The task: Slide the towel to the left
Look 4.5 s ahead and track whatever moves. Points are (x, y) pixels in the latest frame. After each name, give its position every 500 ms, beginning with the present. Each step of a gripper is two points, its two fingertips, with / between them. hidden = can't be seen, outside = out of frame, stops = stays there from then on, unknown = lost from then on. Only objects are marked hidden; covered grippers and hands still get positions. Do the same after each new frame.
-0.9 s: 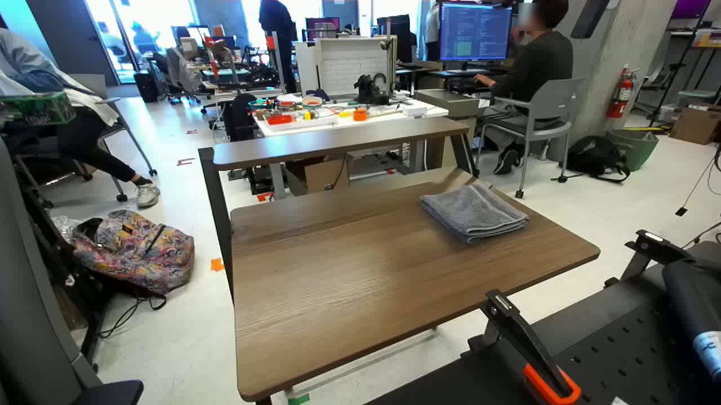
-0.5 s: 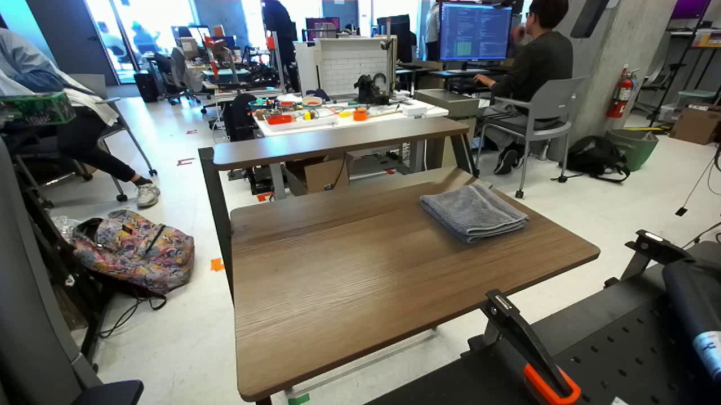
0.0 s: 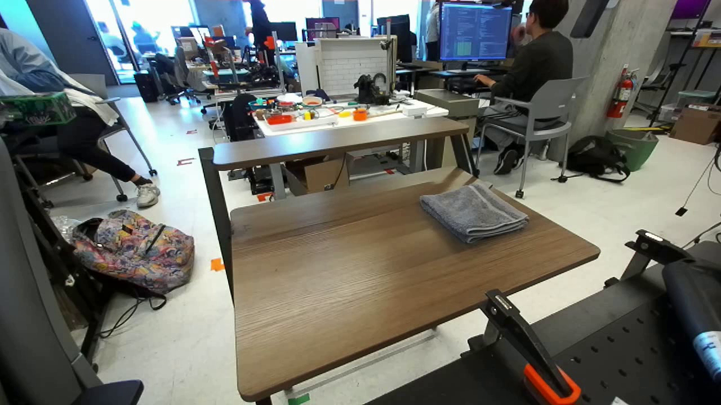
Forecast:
folded gray towel: (474, 211) (474, 211) (474, 211) (474, 211) (474, 211) (472, 213) (439, 222) (412, 225) (391, 224) (376, 224)
gripper: (580, 35)/(507, 9) (560, 40)/(490, 16) (507, 110)/(452, 97) (507, 160)/(460, 151) (512, 194)/(469, 188) (510, 218)/(468, 214) (480, 223)/(437, 223) (427, 227)/(385, 228) (412, 219)/(370, 219) unknown

